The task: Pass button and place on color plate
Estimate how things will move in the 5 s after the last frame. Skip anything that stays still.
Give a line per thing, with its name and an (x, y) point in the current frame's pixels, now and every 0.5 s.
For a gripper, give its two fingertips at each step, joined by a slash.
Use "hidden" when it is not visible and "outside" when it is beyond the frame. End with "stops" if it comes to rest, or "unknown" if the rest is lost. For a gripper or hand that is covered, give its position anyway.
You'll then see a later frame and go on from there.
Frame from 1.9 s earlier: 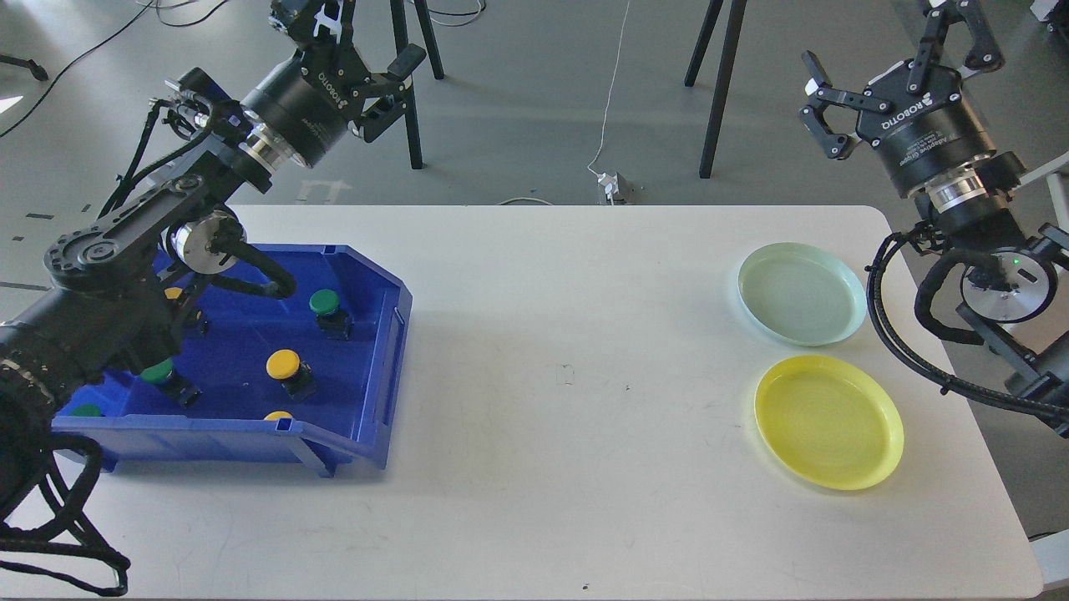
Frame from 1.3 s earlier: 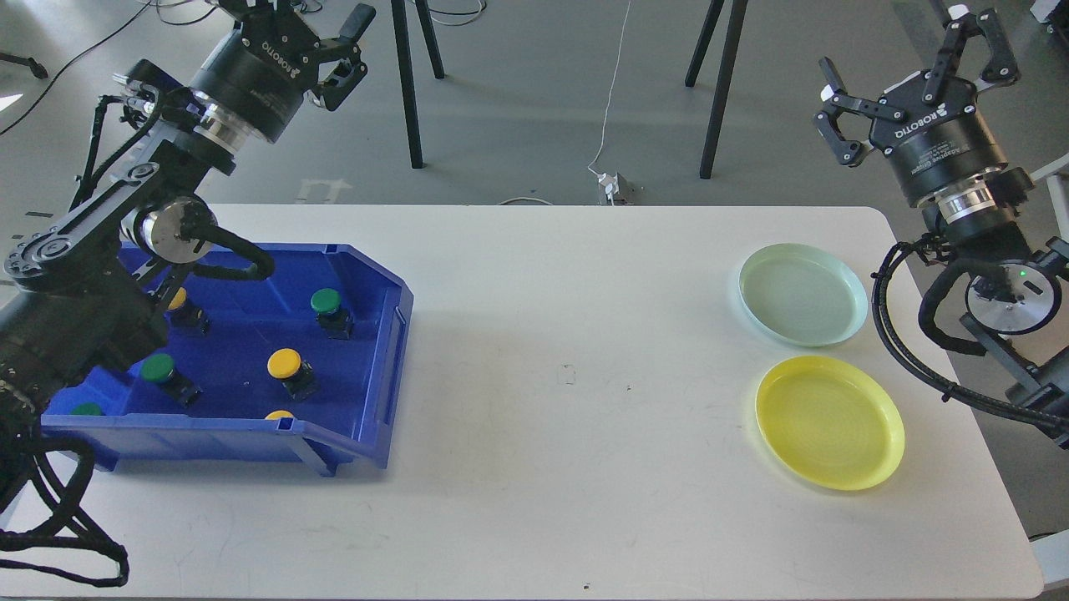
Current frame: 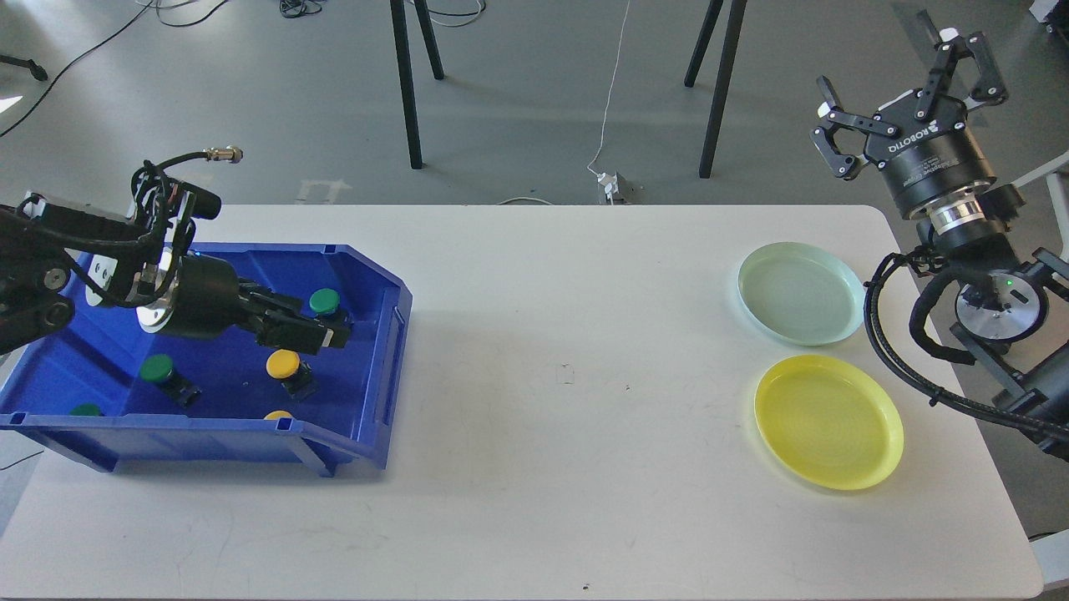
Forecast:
yellow push button: (291, 372) (291, 372) (291, 372) (291, 372) (294, 372) (295, 366) (264, 328) (302, 283) (396, 235) (501, 186) (515, 179)
robot's left gripper: (334, 337)/(289, 313) (307, 349)/(258, 326) (302, 368)/(254, 345) (303, 376)/(257, 355) (298, 373)/(274, 361) (294, 364)/(284, 360) (252, 322)/(242, 318) (277, 266)/(268, 266) (405, 117)/(405, 130) (494, 171)/(494, 185) (488, 168)/(490, 182)
robot's right gripper: (920, 14)/(826, 73) (928, 19)/(834, 78) (927, 23)/(834, 82) (928, 29)/(835, 87) (927, 41)/(835, 97) (927, 45)/(836, 101) (928, 47)/(837, 102) (939, 57)/(848, 110) (937, 46)/(847, 109) (736, 134)/(692, 199) (589, 150)/(561, 217)

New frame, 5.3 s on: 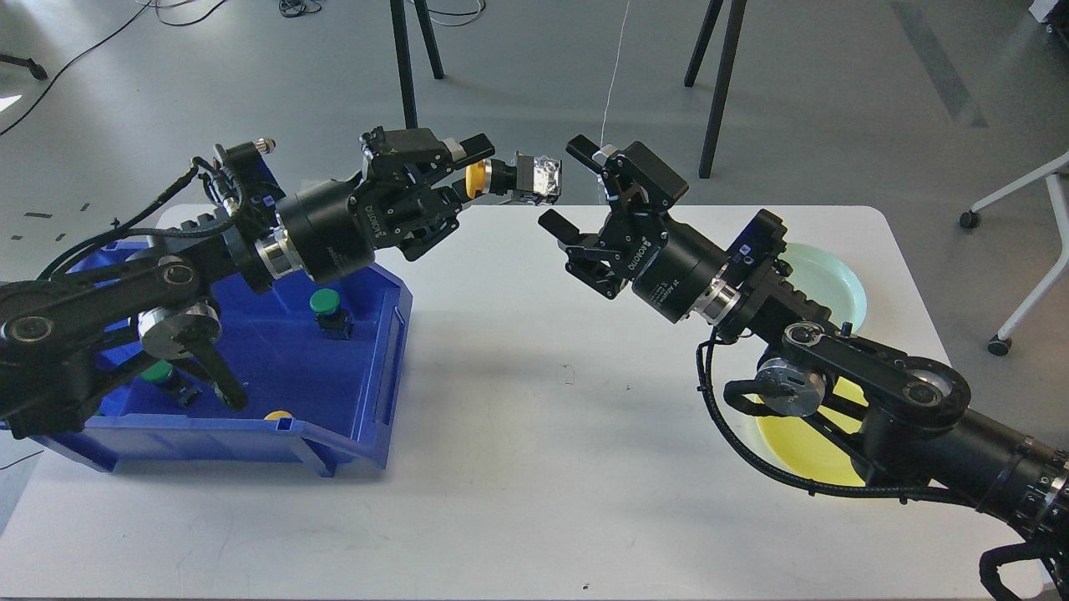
yellow push button: (515, 179) (512, 176) (509, 175) (517, 180) (528, 186) (674, 233) (874, 347) (858, 414) (785, 421) stops
robot's left gripper: (488, 167)/(489, 182) (483, 165)/(484, 180) (483, 166)/(485, 180) (482, 164)/(484, 183) (476, 150)/(482, 205) (466, 146)/(474, 202) (470, 142)/(477, 198) (469, 143)/(477, 200) (462, 139)/(470, 196) (286, 145)/(267, 176) (189, 299)/(137, 278)
robot's right gripper: (568, 145)/(542, 214) (547, 137)/(521, 204) (527, 147)/(514, 183) (522, 152)/(518, 165) (520, 159)/(518, 168) (691, 173)/(687, 180) (914, 368)/(912, 377) (908, 394)/(898, 429) (908, 353)/(884, 398) (992, 120)/(897, 181) (974, 145)/(881, 202)

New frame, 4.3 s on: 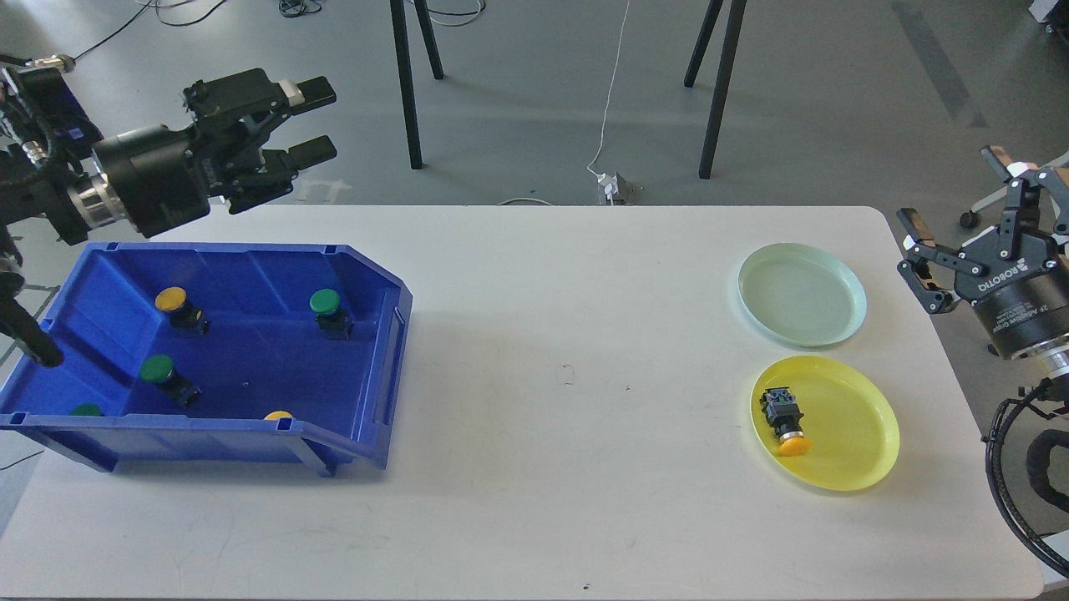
green push button: (170, 381) (170, 381) (170, 381) (170, 381) (170, 381) (173, 381) (182, 372) (241, 269) (502, 222) (553, 170) (558, 167)
robot's left gripper: (330, 102)/(333, 157) (197, 269)/(146, 250) (183, 331)/(130, 315) (170, 374)/(116, 361) (187, 371)/(135, 360) (181, 383)/(143, 376) (172, 375)/(163, 373) (222, 270)/(215, 271) (490, 224)/(489, 231) (536, 174)/(536, 184) (543, 171)/(543, 180)
robot's right gripper: (988, 156)/(906, 216) (970, 146)/(876, 203) (975, 153)/(883, 209) (974, 156)/(882, 213) (971, 169)/(881, 224) (971, 175)/(881, 230) (969, 182)/(881, 237) (970, 183)/(882, 237) (971, 145)/(887, 204) (742, 134)/(697, 194) (615, 106)/(577, 171)

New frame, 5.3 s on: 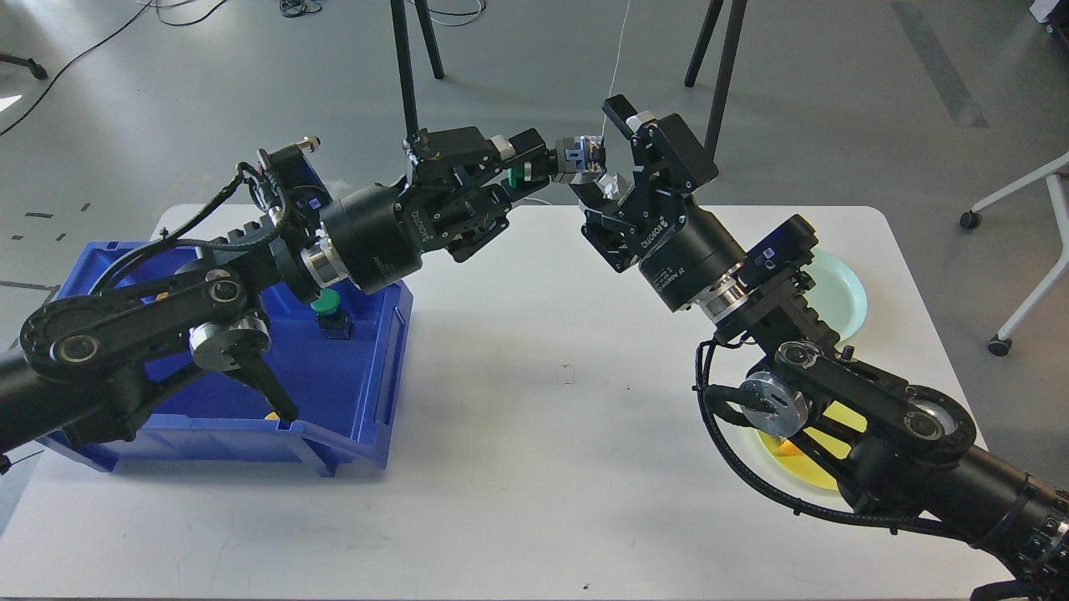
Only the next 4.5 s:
green push button: (556, 162) (554, 161) (555, 160) (584, 165) (743, 206) (843, 250) (848, 273) (837, 293) (783, 287) (770, 284)
robot's left gripper: (540, 167)/(541, 176) (539, 165)/(540, 175) (538, 164)/(539, 176) (524, 148)/(532, 214) (523, 145)/(532, 212) (517, 141)/(528, 210) (517, 142)/(527, 210) (516, 140)/(527, 209) (515, 139)/(526, 208) (382, 41)/(408, 116)
robot's right gripper: (605, 102)/(568, 167) (560, 113)/(533, 176) (538, 132)/(532, 148) (546, 138)/(543, 146) (753, 154)/(751, 160) (841, 241)/(844, 245) (845, 256)/(861, 269) (851, 259)/(872, 277) (850, 242)/(871, 262) (884, 21)/(858, 72)

